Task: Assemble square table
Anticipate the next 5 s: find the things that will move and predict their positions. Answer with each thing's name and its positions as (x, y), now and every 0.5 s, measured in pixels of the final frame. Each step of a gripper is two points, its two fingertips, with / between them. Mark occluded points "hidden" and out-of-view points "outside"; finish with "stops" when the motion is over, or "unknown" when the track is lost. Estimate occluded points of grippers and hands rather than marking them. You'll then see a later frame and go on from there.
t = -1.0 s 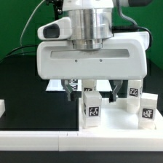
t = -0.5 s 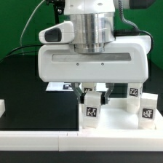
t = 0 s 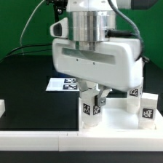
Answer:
white table leg with tags: (92, 109) (92, 110) (93, 111) (93, 111) (92, 111) (92, 111) (92, 111) (92, 111) (92, 112) (92, 112) (90, 111)
gripper: (89, 100)/(98, 104) (93, 101)/(96, 106) (85, 100)/(111, 105) (81, 102)/(114, 103) (82, 103)/(109, 104) (89, 102)/(100, 105) (93, 102)/(96, 106) (82, 99)/(102, 105) (74, 99)/(105, 102) (74, 101)/(101, 100) (81, 100)/(95, 101)

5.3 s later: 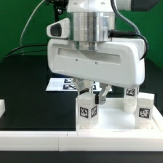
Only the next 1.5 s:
white table leg with tags: (88, 111) (88, 110) (87, 109) (86, 107)
white table leg with tags: (145, 111) (144, 110) (143, 111) (142, 111)
white table leg with tags: (131, 95) (131, 94) (133, 92) (135, 90)
white square tabletop: (116, 115) (115, 115) (114, 113) (114, 112)
gripper: (86, 99)/(97, 102) (90, 98)/(96, 103) (96, 97)/(95, 103) (95, 97)/(88, 103)

